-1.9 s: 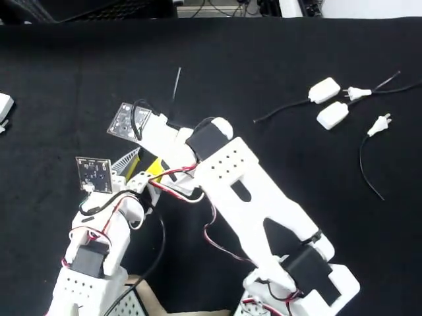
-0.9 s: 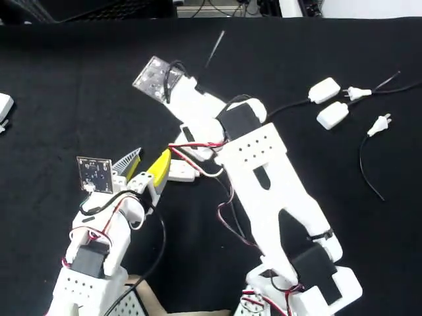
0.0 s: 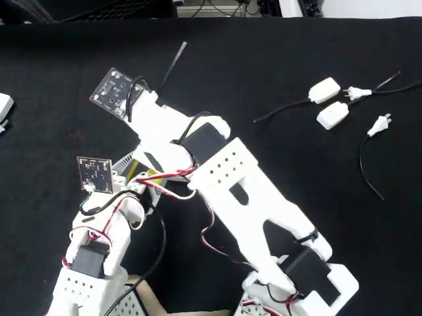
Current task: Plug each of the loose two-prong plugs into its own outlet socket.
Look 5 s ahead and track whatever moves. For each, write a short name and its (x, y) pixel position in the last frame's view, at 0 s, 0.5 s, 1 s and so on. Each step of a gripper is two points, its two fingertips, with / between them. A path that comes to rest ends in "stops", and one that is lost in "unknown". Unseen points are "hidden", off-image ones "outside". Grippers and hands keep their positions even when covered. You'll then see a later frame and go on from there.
left gripper: (141, 147)/(169, 149) (142, 148)/(170, 149) (144, 150)/(172, 151) (145, 150)/(172, 152) (145, 151)/(172, 153) (143, 151)/(171, 152) (123, 152)/(151, 149) (92, 154)/(117, 145) (78, 158)/(104, 146) stops
right gripper: (158, 153)/(167, 144) (159, 159)/(168, 151) (162, 162)/(171, 154) (164, 164)/(173, 156) (166, 167)/(175, 159) (172, 167)/(182, 158) (187, 155)/(197, 148) (201, 145)/(213, 140) (206, 146)/(219, 145) (187, 154)/(200, 152) (174, 159)/(186, 158)

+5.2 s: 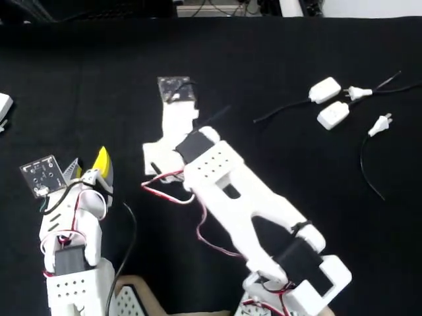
white socket with black cord: (180, 171) (180, 171) (180, 171) (180, 171) (180, 171) (180, 171) (180, 171) (182, 171) (200, 169) (221, 169) (234, 169)
right gripper: (170, 161)/(183, 161) (174, 165)/(187, 166) (175, 168)/(187, 170) (171, 169)/(183, 170) (171, 167)/(183, 168) (171, 167)/(184, 169) (171, 168)/(184, 169) (173, 169)/(185, 170) (191, 165)/(204, 167) (212, 165)/(225, 166) (226, 166)/(238, 167)

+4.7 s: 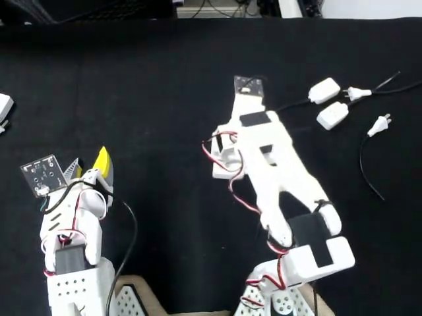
white socket with black cord: (229, 169) (237, 170) (240, 171) (258, 175) (276, 179) (291, 183) (291, 184) (291, 184) (291, 185) (291, 185) hidden
right gripper: (221, 165)/(233, 166) (229, 167)/(241, 169) (232, 168)/(245, 169) (250, 173)/(263, 174) (269, 177)/(281, 179) (284, 181)/(296, 182) (285, 184)/(297, 180) (287, 186)/(297, 178) (290, 187)/(297, 175) (293, 187)/(297, 172) (296, 190)/(297, 172)

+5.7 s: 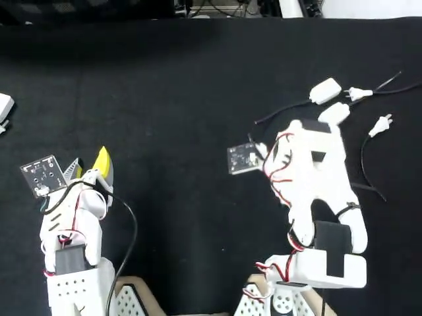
white socket with black cord: hidden (291, 185) (283, 189) (261, 178) (239, 157) hidden hidden hidden hidden (158, 103) (158, 103)
right gripper: (300, 195)/(297, 173) (296, 196)/(297, 174) (288, 199)/(288, 178) (264, 188)/(265, 167) (220, 150)/(227, 130) (188, 122)/(199, 104) (174, 118)/(184, 100) (159, 115)/(170, 96) (156, 110)/(169, 90) (191, 98)/(210, 81) (271, 83)/(296, 80)

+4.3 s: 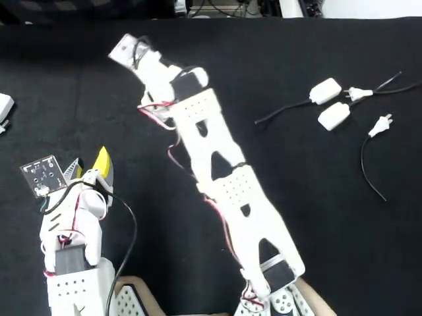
white socket with black cord: (324, 91) (324, 91) (324, 91) (324, 91) (324, 91) (324, 91) (324, 91) (324, 91) (324, 91) hidden (280, 71)
white two-prong plug with black cord: (359, 93) (359, 93) (359, 93) (359, 93) (359, 93) (359, 93) (359, 93) (357, 92) (355, 91) (349, 86) (347, 85)
right gripper: (159, 107)/(175, 86) (238, 83)/(262, 74) (320, 83)/(346, 88) (331, 96)/(353, 110) (331, 100)/(351, 117) (328, 102)/(348, 120) (325, 103)/(344, 124) (324, 104)/(341, 123) (317, 106)/(331, 120) (278, 109)/(297, 111) (228, 124)/(243, 112)

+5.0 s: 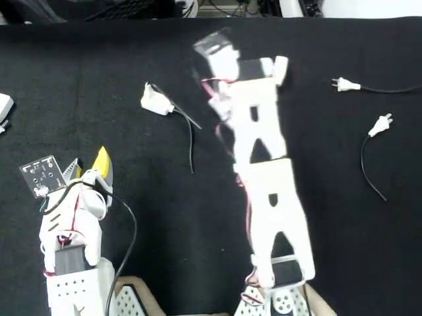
white socket with black cord: hidden hidden hidden (210, 187) (206, 187) (202, 188) (200, 188) (198, 189) hidden hidden hidden
left gripper: (78, 158)/(104, 146) (78, 158)/(104, 146) (78, 158)/(104, 146) (78, 158)/(104, 146) (78, 158)/(104, 146) (78, 158)/(103, 146) (77, 158)/(103, 146) (77, 158)/(103, 146) (75, 160)/(101, 148) (72, 162)/(99, 151) (70, 164)/(97, 153)
right gripper: (228, 124)/(243, 112) (207, 142)/(220, 128) (228, 179)/(234, 161) (214, 191)/(218, 173) (205, 196)/(207, 178) (202, 197)/(203, 178) (200, 198)/(201, 179) (199, 199)/(199, 180) (190, 200)/(190, 182) (179, 202)/(180, 184) (170, 203)/(171, 186)

